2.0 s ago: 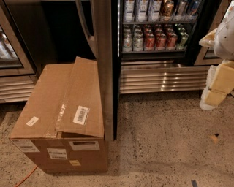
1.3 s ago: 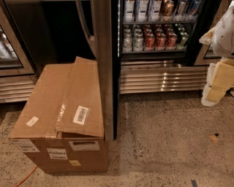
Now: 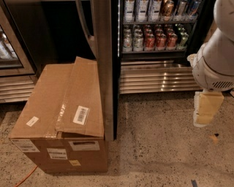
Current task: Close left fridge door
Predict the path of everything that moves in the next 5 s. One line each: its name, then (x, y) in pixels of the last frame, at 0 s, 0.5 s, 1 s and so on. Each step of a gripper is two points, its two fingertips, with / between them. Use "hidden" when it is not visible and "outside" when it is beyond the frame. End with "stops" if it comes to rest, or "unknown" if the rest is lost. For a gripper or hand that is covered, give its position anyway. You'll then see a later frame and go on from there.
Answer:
robot gripper: (188, 58)/(199, 126) (187, 63)/(199, 130) (185, 78)/(201, 144) (185, 88)/(196, 134) (185, 98)/(191, 123) (186, 106)/(188, 115) (186, 110)/(188, 114) (184, 110)/(186, 114) (171, 111)/(173, 115) (158, 112)/(160, 117) (151, 114)/(152, 118)

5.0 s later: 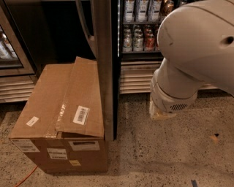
steel-framed glass fridge door: (104, 60) (104, 60) (104, 60) (159, 62) (206, 89) (210, 116) (211, 122) stops
robot gripper: (151, 114)/(152, 118) (151, 113)/(153, 118) (151, 113)/(153, 118) (151, 113)/(153, 117) (151, 112)/(153, 117) (151, 112)/(153, 117) (151, 110)/(153, 115) (151, 102)/(153, 107) (151, 84)/(154, 88) (150, 86)/(152, 90) (146, 92)/(148, 96)

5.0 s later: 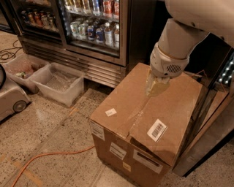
steel-framed glass fridge door: (213, 122) (213, 122) (213, 122) (211, 89) (197, 73) (179, 60) (175, 57) (164, 57) (154, 58) (147, 58) (147, 58)
robot gripper: (146, 92)/(148, 96) (147, 92)/(149, 96) (148, 91)/(151, 95) (148, 91)/(150, 94) (147, 91)/(150, 95) (146, 92)/(149, 96) (148, 91)/(151, 95) (148, 91)/(150, 95) (147, 92)/(150, 95) (147, 94)/(150, 98) (145, 101)/(148, 104)

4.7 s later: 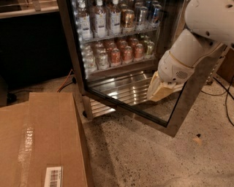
steel-framed glass fridge door: (147, 57) (147, 58) (147, 57) (146, 55) (144, 53) (134, 53) (124, 53) (95, 55) (83, 56) (80, 57) (79, 56)
robot gripper: (147, 96)/(150, 100) (144, 103)/(147, 107) (144, 99)/(146, 102) (144, 87)/(147, 90) (145, 73)/(147, 77) (144, 72)/(147, 75) (143, 70)/(146, 73) (143, 70)/(146, 73) (143, 70)/(145, 72) (140, 68)/(142, 71) (127, 69)/(130, 72)

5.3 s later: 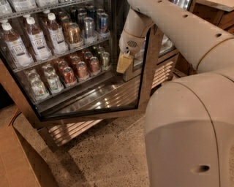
steel-framed glass fridge door: (79, 56) (66, 58) (65, 64) (61, 69) (57, 75) (59, 75) (60, 71) (60, 66) (61, 60) (62, 56) (62, 52)

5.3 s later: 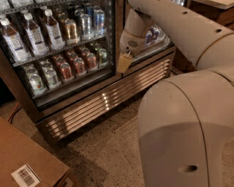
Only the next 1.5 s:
robot gripper: (118, 70)/(120, 73) (118, 70)/(120, 73) (119, 66)/(120, 76) (120, 61)/(120, 79)

